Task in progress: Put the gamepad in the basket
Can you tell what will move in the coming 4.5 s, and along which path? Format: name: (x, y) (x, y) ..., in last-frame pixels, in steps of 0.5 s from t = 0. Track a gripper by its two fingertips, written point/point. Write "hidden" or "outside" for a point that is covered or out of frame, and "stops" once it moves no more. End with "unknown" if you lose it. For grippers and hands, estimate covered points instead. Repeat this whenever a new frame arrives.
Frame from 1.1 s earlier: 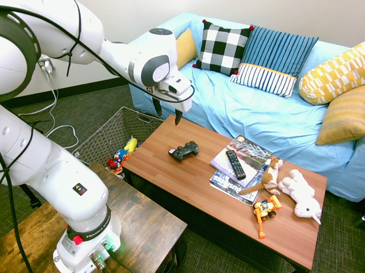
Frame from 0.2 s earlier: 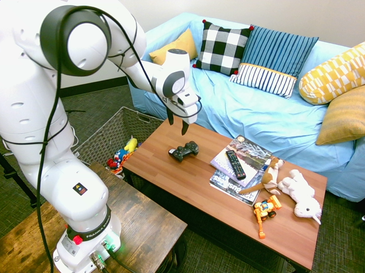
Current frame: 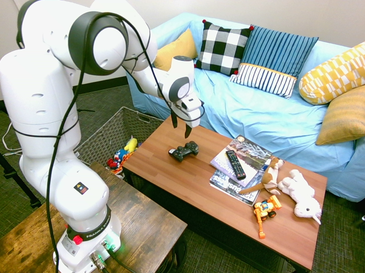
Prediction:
black gamepad: (184, 151) (184, 151) (184, 151) (184, 151) (184, 151) (175, 141) (156, 119) (137, 104) (119, 121) (116, 129)
gripper: (186, 135)/(176, 126) (190, 146)/(180, 138) (193, 154)/(184, 145) (193, 155)/(184, 146) (191, 155)/(184, 147) (191, 150)/(185, 144) (178, 120)/(171, 114) (142, 101)/(134, 97) (126, 120)/(118, 118) (124, 126)/(116, 124)

